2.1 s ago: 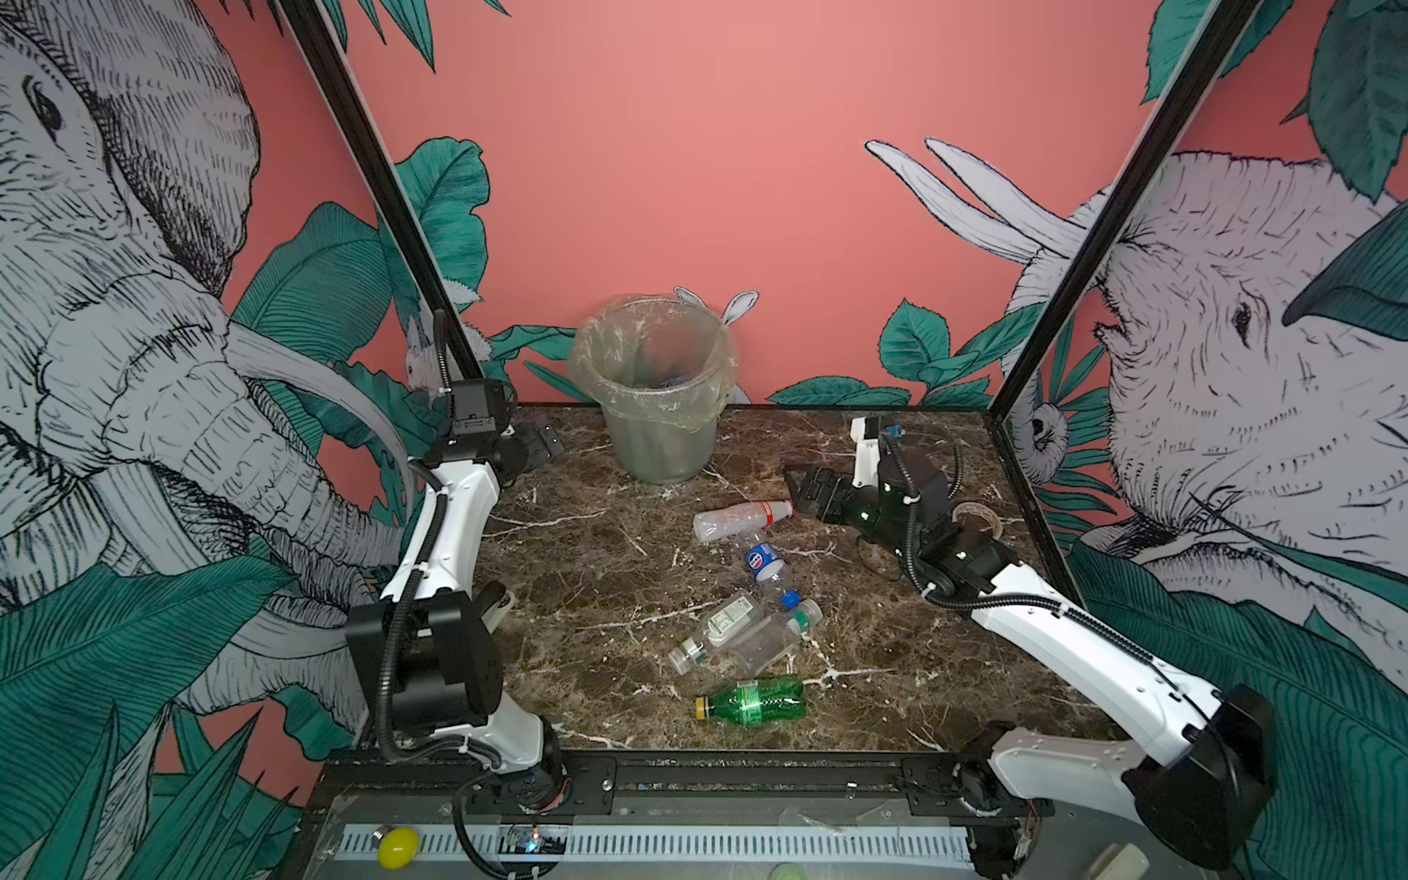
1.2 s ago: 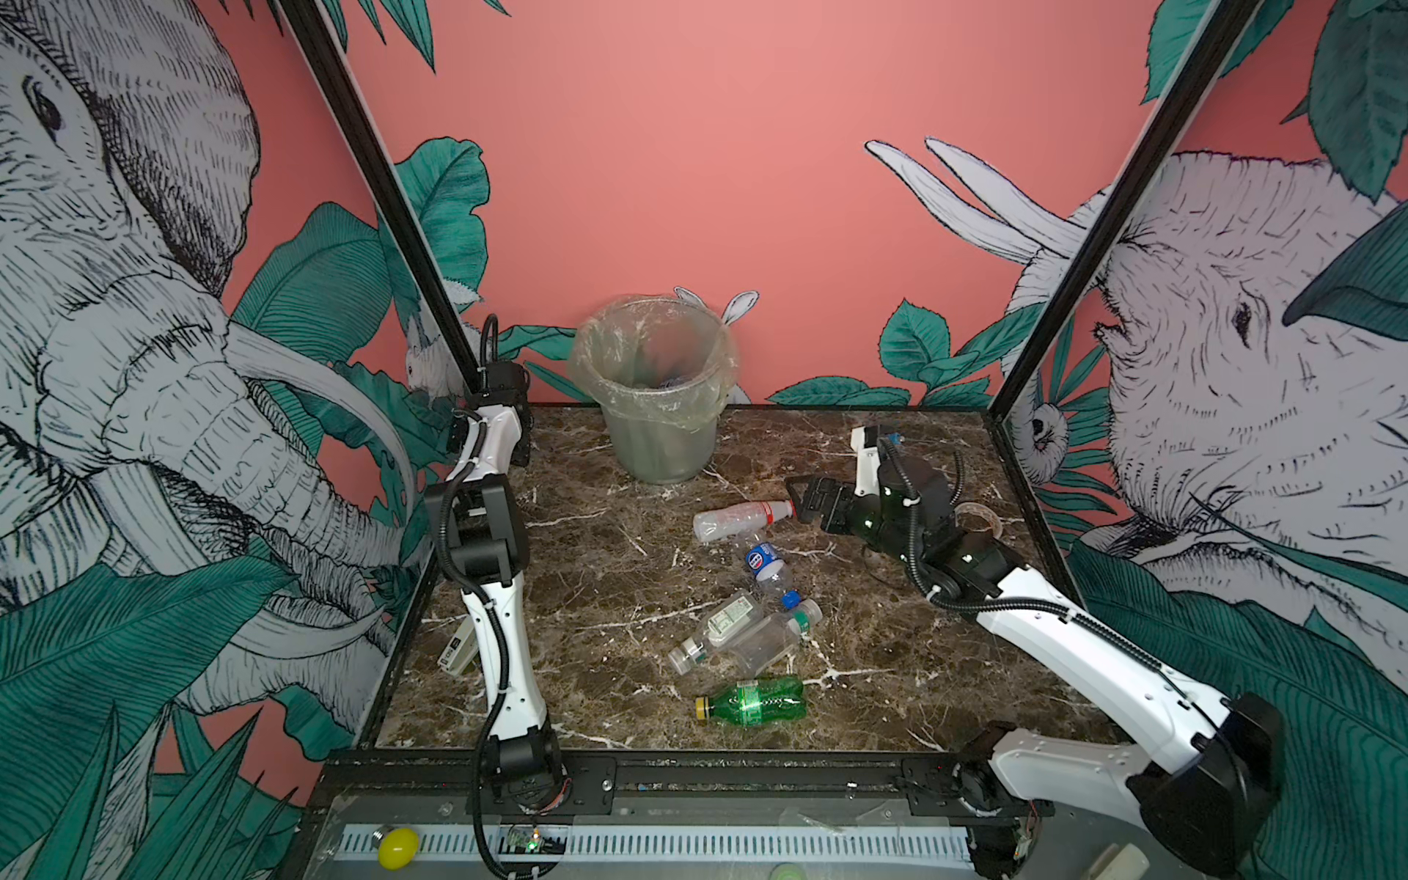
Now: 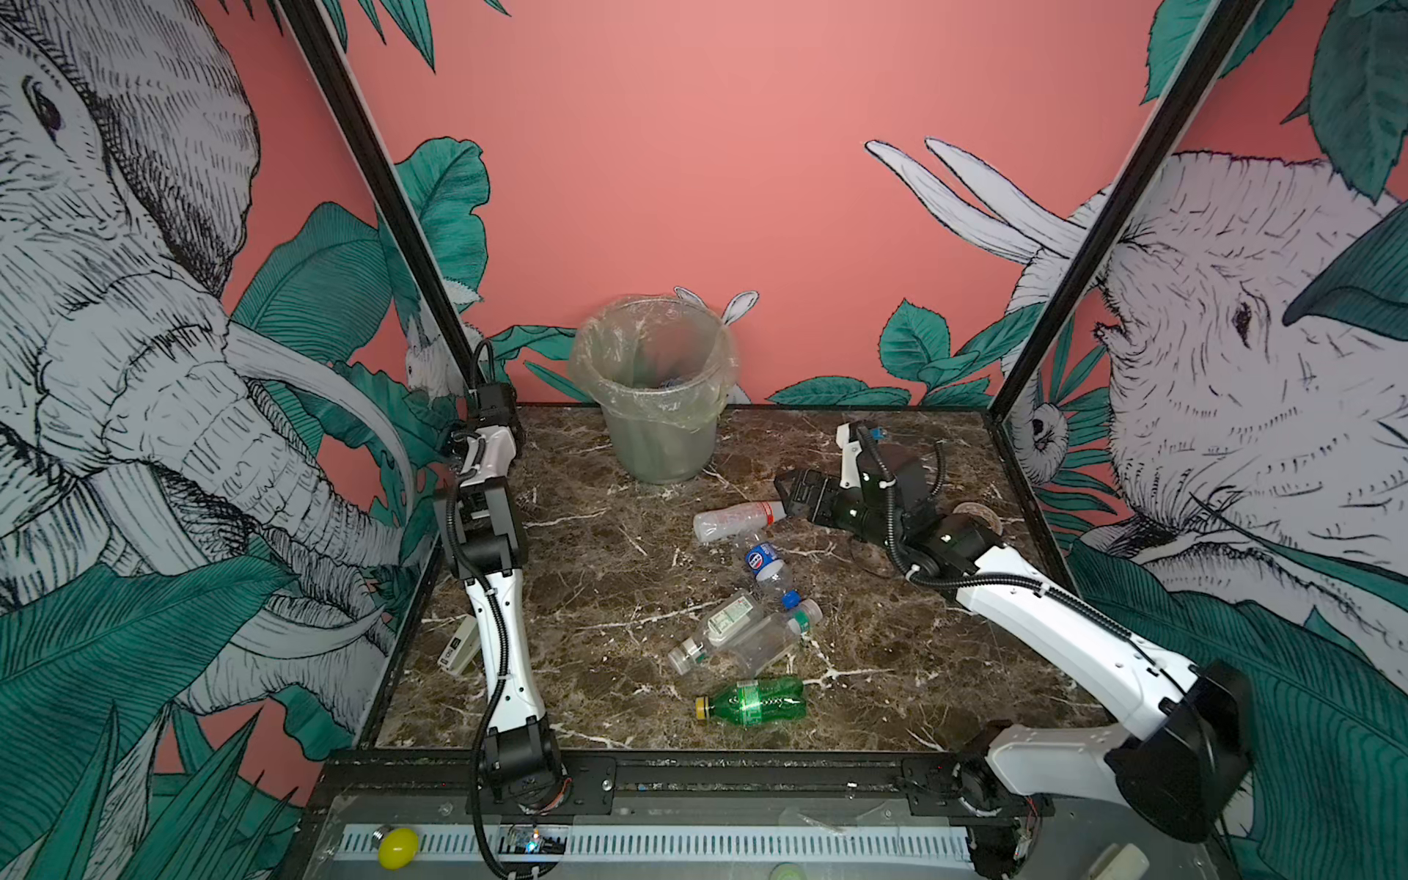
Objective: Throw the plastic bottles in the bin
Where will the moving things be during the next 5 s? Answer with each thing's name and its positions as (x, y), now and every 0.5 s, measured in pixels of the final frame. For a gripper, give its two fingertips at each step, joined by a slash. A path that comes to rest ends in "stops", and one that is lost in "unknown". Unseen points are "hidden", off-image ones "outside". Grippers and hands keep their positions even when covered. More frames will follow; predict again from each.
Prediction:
blue-label water bottle with white cap: hidden hidden hidden (482, 405) (513, 351) (612, 290) (646, 358) (654, 384) stops
robot's left gripper: (436, 448)/(471, 463) (443, 452)/(468, 462) (447, 460)/(475, 464) (453, 444)/(485, 439) (503, 421)/(530, 405) (609, 358)/(634, 342) (590, 337)/(627, 304) (598, 389)/(637, 372) (614, 451)/(650, 444) (616, 501)/(651, 494) (610, 514)/(648, 505)
robot's right gripper: (776, 480)/(820, 492) (773, 481)/(816, 494) (773, 482)/(816, 495) (793, 495)/(837, 504) (809, 519)/(855, 526) (815, 517)/(861, 525) (831, 512)/(879, 521) (834, 524)/(885, 535) (835, 545)/(886, 559) (806, 588)/(854, 595) (769, 667)/(808, 631)

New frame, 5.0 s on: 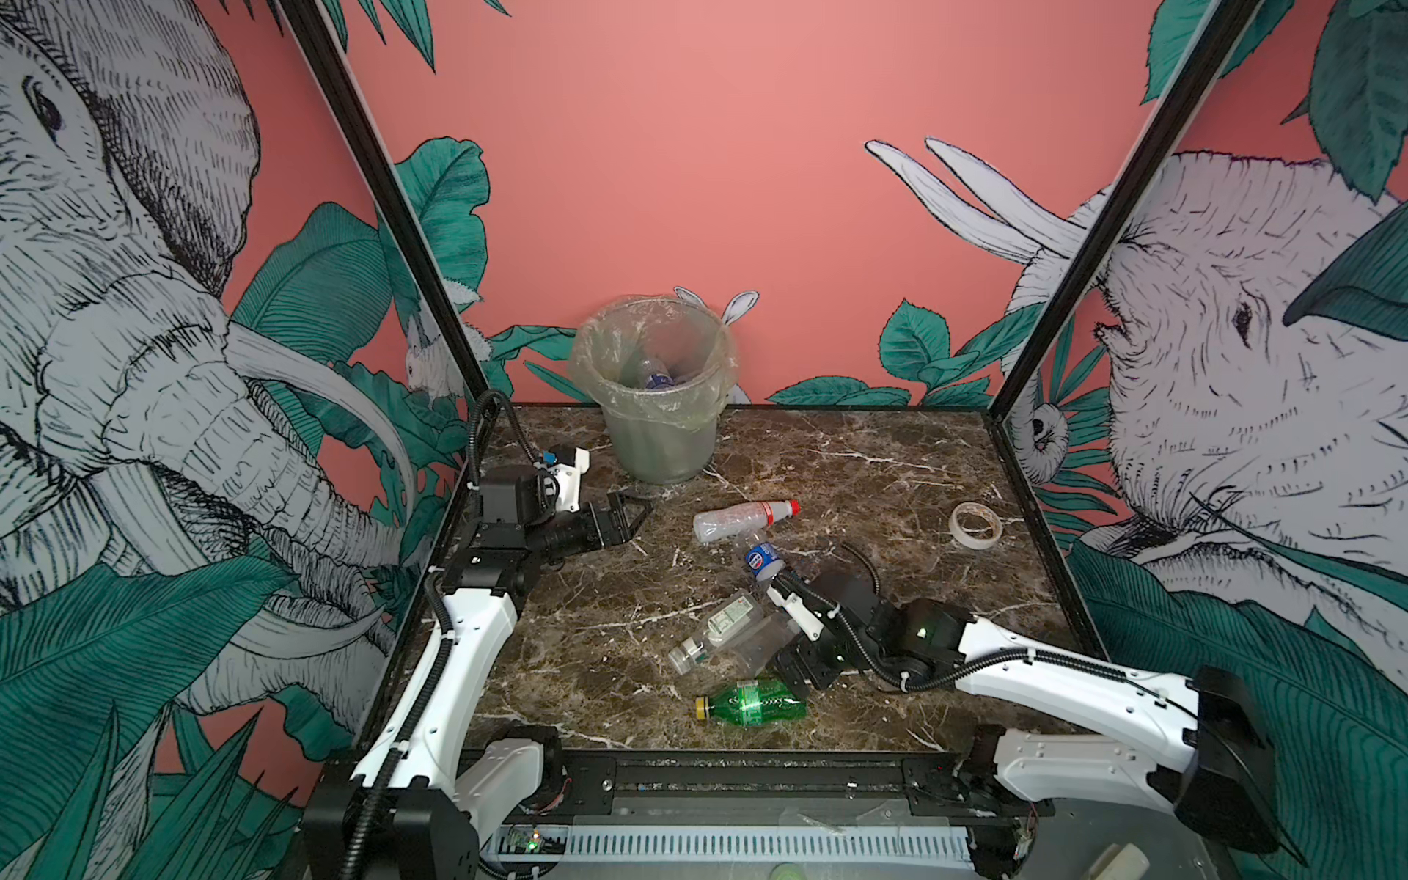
green bottle with yellow cap: (752, 702) (752, 702) (752, 702) (750, 706) (746, 711) (739, 681) (750, 571) (742, 470) (760, 471) (680, 382) (606, 355)
robot's right gripper: (769, 667)/(808, 631) (762, 714)/(788, 660) (752, 730)/(772, 676) (747, 726)/(760, 682) (742, 725)/(752, 692) (731, 703)/(744, 673) (738, 581)/(759, 570) (726, 456)/(748, 453) (758, 496)/(779, 491) (658, 343)/(696, 340) (680, 367)/(726, 364)

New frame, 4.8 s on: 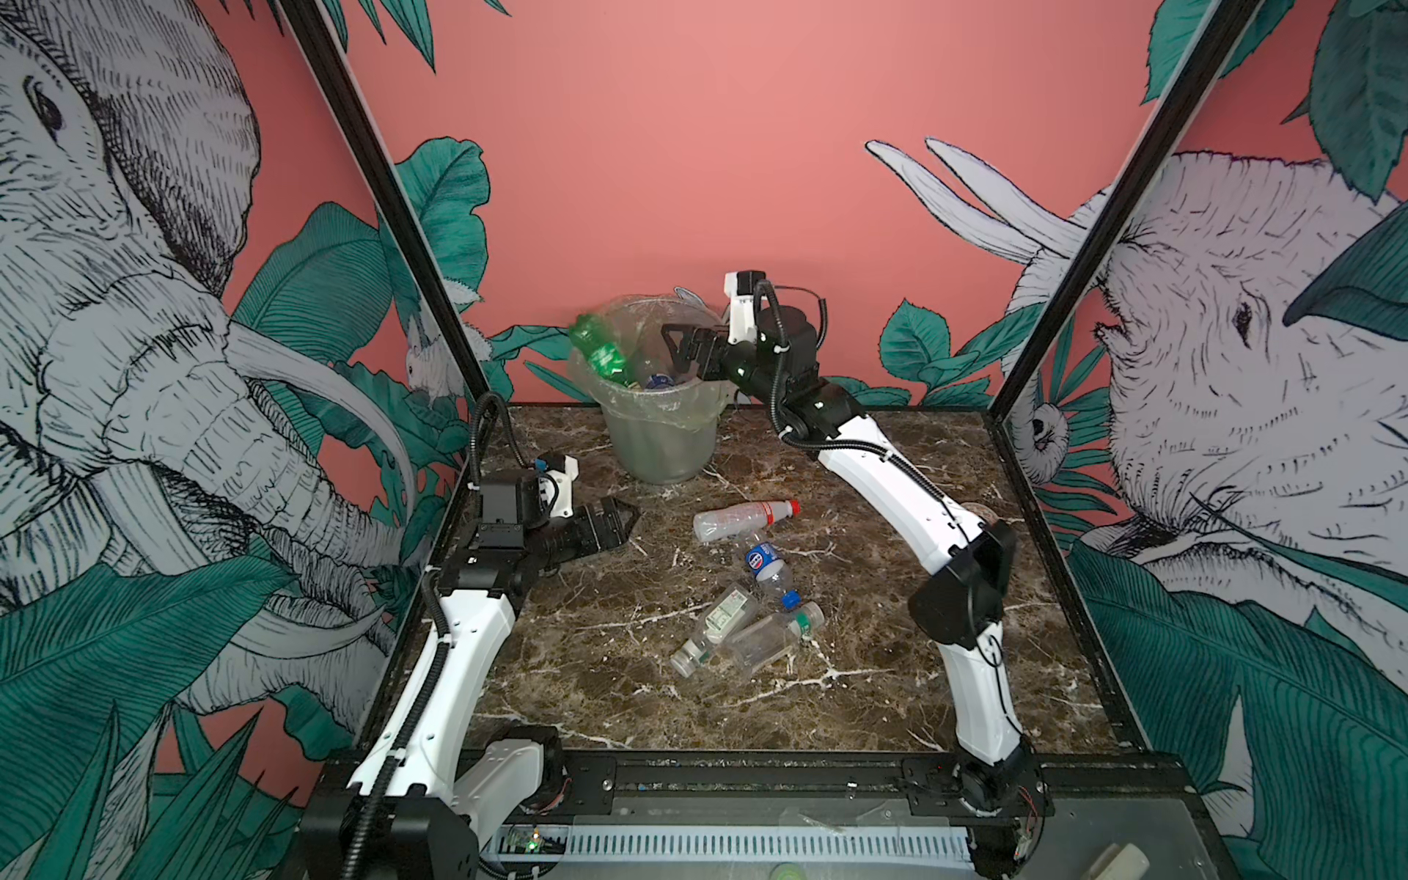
green bottle with yellow cap: (601, 350) (616, 366) (625, 374) stops
robot's left gripper: (592, 525)/(635, 511) (592, 525)/(635, 511) (601, 535)/(641, 518) (631, 544)/(671, 533) (658, 562)/(699, 557) (677, 588)/(720, 589) (684, 608)/(728, 610) (692, 621)/(737, 629) (691, 613)/(733, 622) (694, 614)/(726, 623) (694, 608)/(721, 615)
robot's right gripper: (662, 329)/(705, 331) (744, 399)/(792, 391) (775, 476)/(825, 467) (792, 505)/(842, 502) (804, 514)/(855, 518) (807, 517)/(857, 524) (815, 518)/(866, 527) stops

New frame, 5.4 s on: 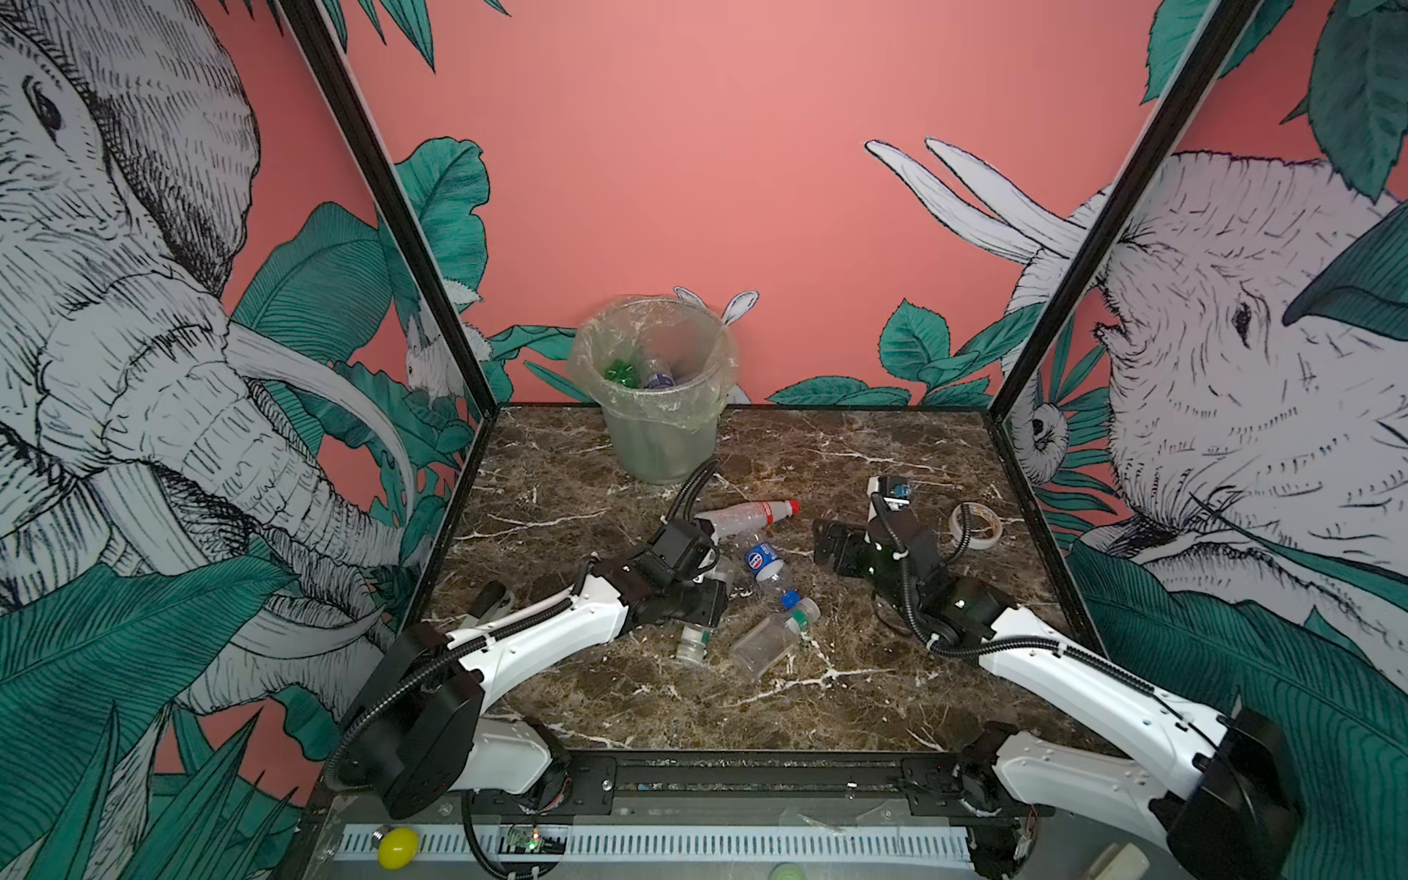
clear bottle with white label: (702, 612) (692, 586) (682, 561) (660, 532) (630, 506) (635, 428) (659, 328) (662, 346) stops
robot's left gripper: (696, 595)/(723, 601) (693, 579)/(721, 583) (673, 546)/(701, 546) (653, 518)/(680, 515) (617, 499)/(642, 492) (616, 443)/(643, 435) (636, 310)/(679, 289) (592, 292)/(644, 278) (598, 397)/(649, 385) (601, 463)/(650, 452) (615, 508)/(659, 494)
robot's right gripper: (816, 521)/(867, 530) (815, 521)/(865, 531) (815, 523)/(865, 532) (816, 523)/(865, 533) (816, 523)/(865, 533) (817, 522)/(867, 532) (831, 518)/(880, 532) (849, 525)/(901, 539) (852, 538)/(904, 554) (840, 552)/(888, 575) (838, 564)/(882, 593)

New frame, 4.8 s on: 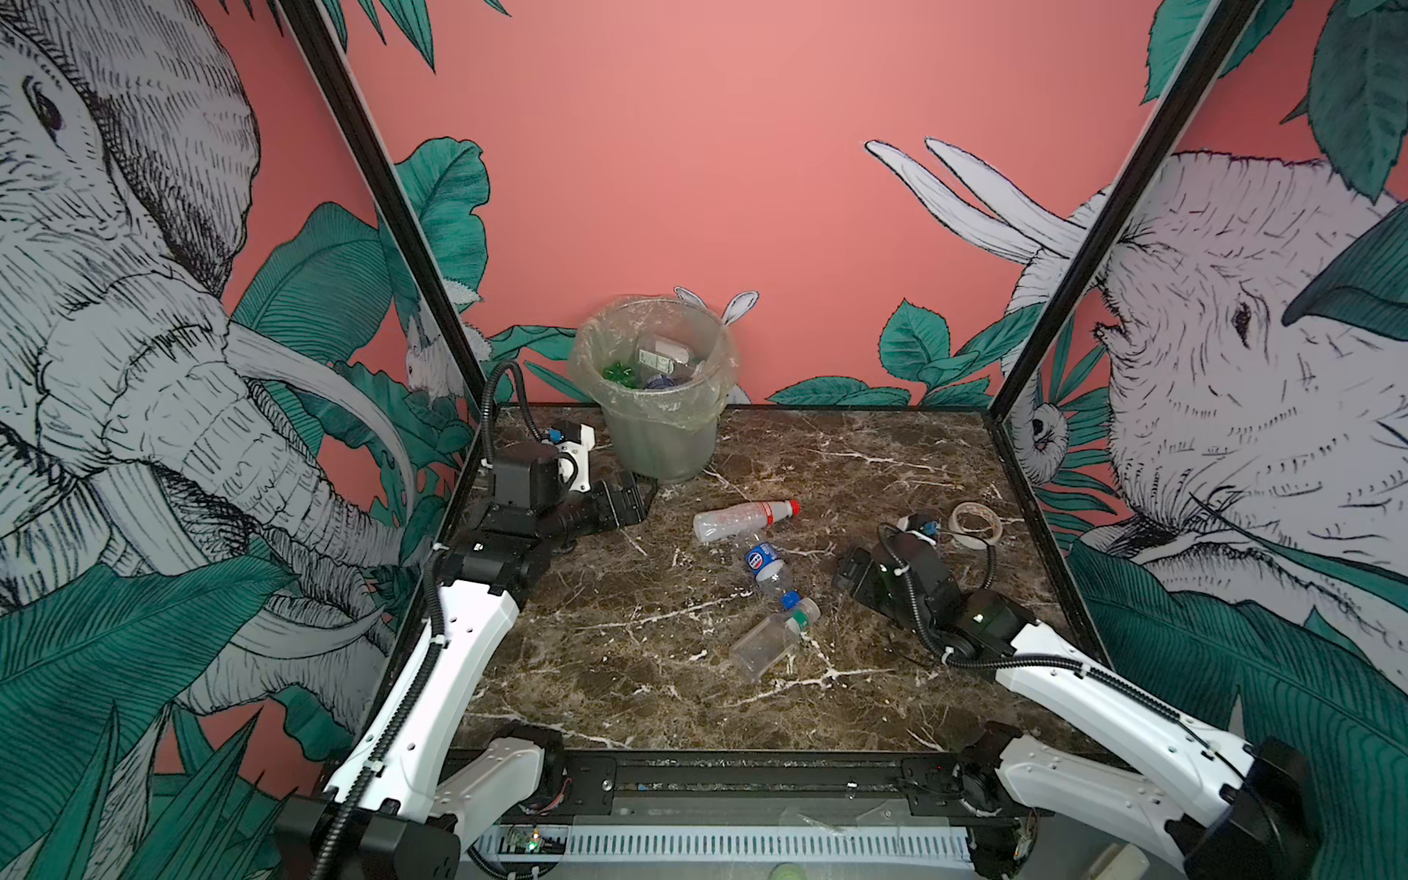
clear bottle with green neck band: (772, 638) (772, 638) (772, 638) (772, 638) (772, 638) (772, 638) (772, 638) (774, 640) (785, 643) (816, 647) (842, 583)
robot's left gripper: (609, 495)/(655, 484) (617, 521)/(660, 507) (613, 530)/(658, 516) (608, 533)/(655, 521) (596, 536)/(646, 525) (593, 532)/(645, 526) (594, 535)/(645, 529) (595, 537)/(646, 531) (594, 537)/(645, 531) (597, 534)/(647, 524) (604, 530)/(652, 517)
robot's right gripper: (838, 558)/(883, 585) (831, 581)/(876, 612) (812, 598)/(859, 632) (794, 613)/(840, 650) (778, 611)/(821, 651) (760, 602)/(800, 643) (750, 620)/(791, 658) (756, 630)/(785, 660) (771, 636)/(794, 661) (807, 623)/(830, 646) (820, 566)/(847, 584)

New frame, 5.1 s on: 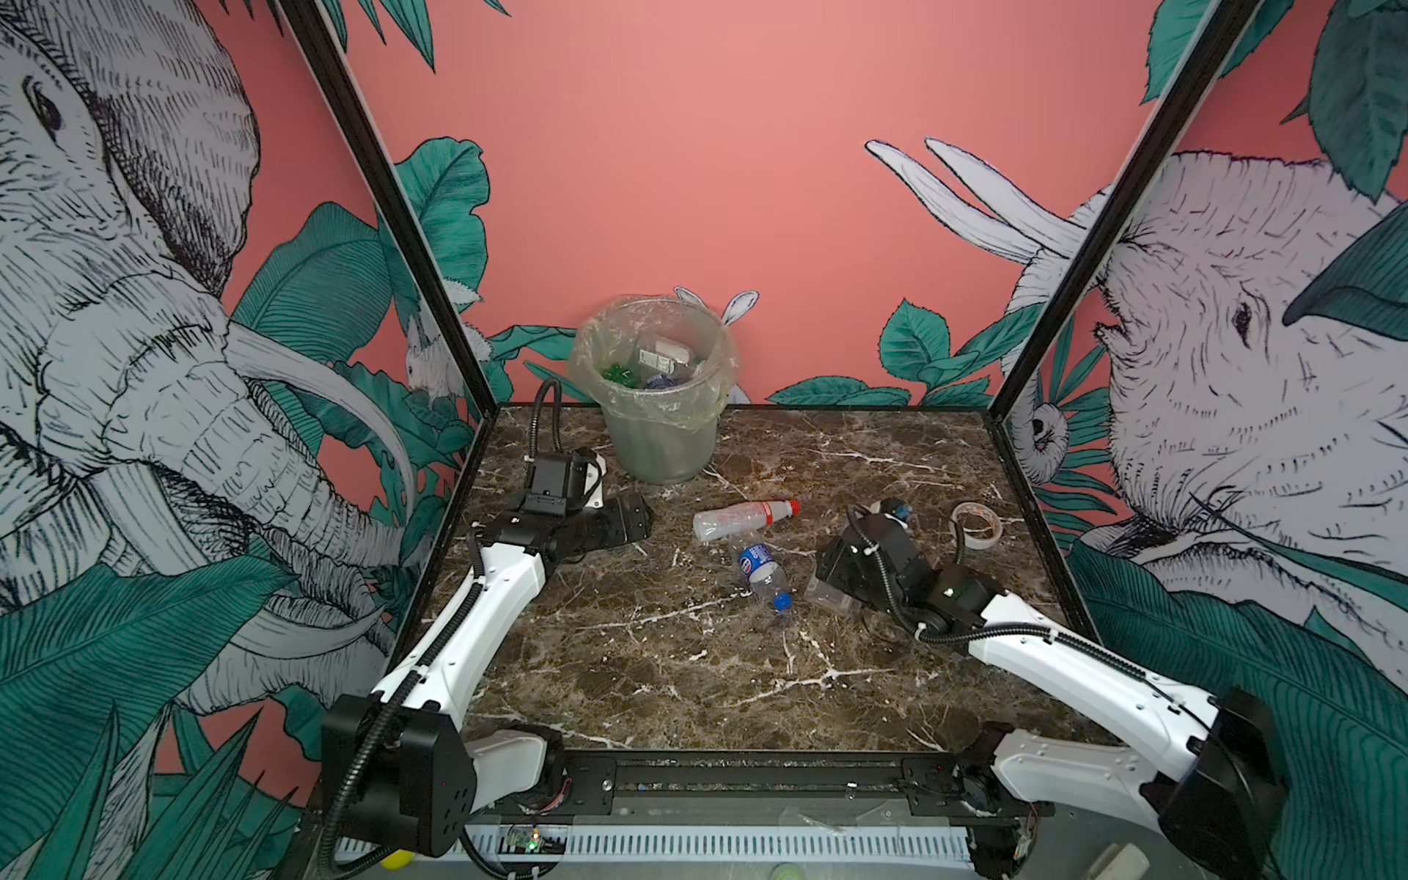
clear bottle with green neck band: (847, 570) (814, 507) (781, 445) (748, 383) (794, 453) (785, 407) (627, 345) (636, 360) stops
robot's left gripper: (602, 527)/(650, 514) (591, 500)/(642, 489) (595, 508)/(645, 496) (598, 512)/(647, 498) (596, 513)/(645, 499) (599, 527)/(647, 511) (595, 529)/(643, 514) (591, 524)/(641, 511) (589, 526)/(639, 512) (601, 546)/(644, 525) (624, 554)/(668, 533)
robot's right gripper: (819, 552)/(847, 568) (782, 486)/(810, 495) (742, 457)/(768, 466) (724, 379)/(745, 392) (771, 451)/(793, 463) (759, 405)/(781, 417) (666, 348)/(707, 363) (750, 323)/(800, 326) (797, 413)/(847, 416) (805, 491)/(856, 494) (811, 519)/(860, 527)

